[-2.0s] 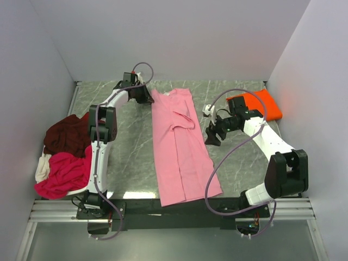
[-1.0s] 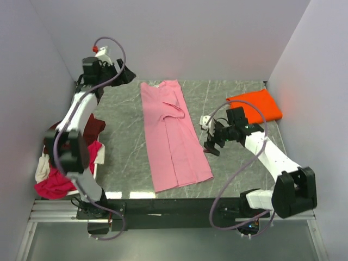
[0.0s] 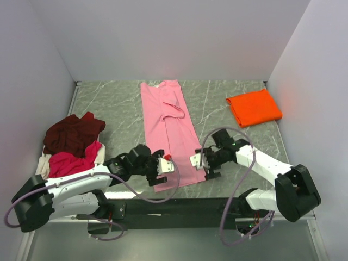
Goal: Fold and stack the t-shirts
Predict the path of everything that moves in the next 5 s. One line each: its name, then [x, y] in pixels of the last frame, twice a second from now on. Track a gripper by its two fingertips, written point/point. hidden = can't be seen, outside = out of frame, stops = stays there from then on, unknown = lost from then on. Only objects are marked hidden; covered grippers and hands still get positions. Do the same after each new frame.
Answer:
pink t-shirt: [171, 138] [171, 138] [171, 138] [169, 130] [168, 121] [168, 115] [168, 115] [168, 115] [168, 115] [166, 113] [177, 133]
robot's left gripper: [164, 161]/[166, 178] [168, 177]/[167, 194] [168, 180]/[168, 181] [163, 176]/[163, 176] [155, 133]/[155, 133] [153, 114]/[153, 114] [150, 106]/[155, 116] [145, 105]/[153, 122] [153, 137]/[155, 152] [151, 140]/[152, 140] [159, 153]/[159, 153]
robot's right gripper: [204, 176]/[198, 160] [205, 179]/[200, 168] [204, 174]/[203, 171] [199, 164]/[199, 164] [191, 124]/[191, 124] [185, 107]/[185, 107] [184, 109]/[189, 100] [196, 125]/[197, 110] [192, 142]/[189, 127] [189, 134]/[188, 131] [198, 155]/[198, 155]

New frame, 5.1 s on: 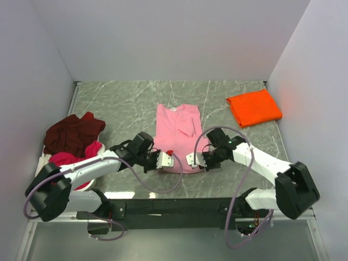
pink t-shirt: [180, 139] [178, 131] [178, 126] [178, 120] [178, 119] [178, 119] [180, 118] [190, 114] [214, 109] [230, 105] [238, 103]
robot's left gripper: [162, 167]/[162, 167] [160, 134]/[160, 135] [159, 112]/[159, 112] [152, 91]/[162, 102] [151, 95]/[161, 96] [156, 126]/[164, 124] [158, 126]/[166, 125] [148, 115]/[158, 114] [134, 128]/[144, 130] stops
robot's right gripper: [203, 167]/[203, 167] [198, 130]/[198, 130] [194, 107]/[194, 107] [193, 106]/[203, 96] [194, 108]/[205, 108] [191, 119]/[203, 121] [190, 119]/[192, 120] [209, 111]/[209, 111] [230, 104]/[231, 103] [241, 94]/[242, 93] [248, 91]/[249, 90]

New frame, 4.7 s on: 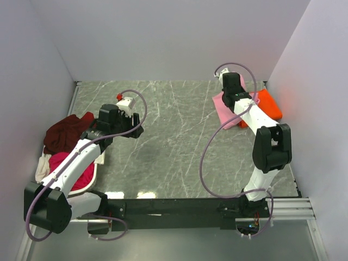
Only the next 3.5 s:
pink t-shirt: [235, 104] [240, 103] [242, 102] [246, 103] [251, 104] stops
robot's left gripper: [132, 127]/[143, 129] [132, 127]/[143, 129] [132, 127]/[143, 129] [132, 127]/[143, 129] [132, 127]/[143, 130] [124, 125]/[139, 127] [107, 117]/[126, 116] [107, 121]/[125, 120]
robot's right gripper: [244, 94]/[245, 93] [250, 90]/[251, 90] [252, 88]/[253, 87] [255, 87]/[256, 86] [263, 95]/[272, 88] [252, 91]/[266, 84] [232, 105]/[251, 99] [242, 103]/[262, 105]

